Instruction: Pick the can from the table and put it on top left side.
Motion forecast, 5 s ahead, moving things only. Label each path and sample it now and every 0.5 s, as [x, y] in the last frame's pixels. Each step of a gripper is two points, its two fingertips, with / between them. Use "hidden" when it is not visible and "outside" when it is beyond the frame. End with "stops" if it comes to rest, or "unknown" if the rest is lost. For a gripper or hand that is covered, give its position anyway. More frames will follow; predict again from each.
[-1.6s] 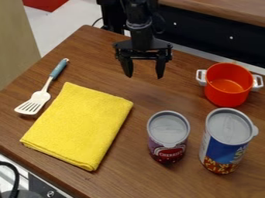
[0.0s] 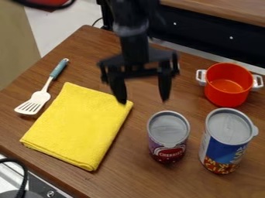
small cherries can: [168, 136] [168, 136] [168, 136] [168, 136] [167, 136] [164, 132] [160, 125] [156, 108] [156, 92] [154, 76] [151, 65]
black robot gripper: [123, 103]/[165, 101] [139, 133]/[180, 129] [155, 163]/[194, 156] [158, 172]/[196, 162] [152, 168]/[190, 162] [145, 159]/[183, 156] [141, 147]/[178, 146] [138, 128]/[174, 126] [139, 108]/[173, 105] [141, 92]/[173, 88] [141, 80]/[171, 73]

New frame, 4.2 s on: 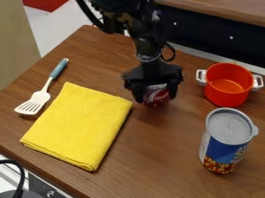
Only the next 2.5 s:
small cherries can: [156, 86] [154, 70] [148, 63] [146, 60] stops
black robot gripper: [139, 102]/[172, 98] [143, 86]/[173, 80] [139, 76]/[168, 69] [133, 83]/[162, 76] [119, 95]/[149, 92] [106, 104]/[139, 103]

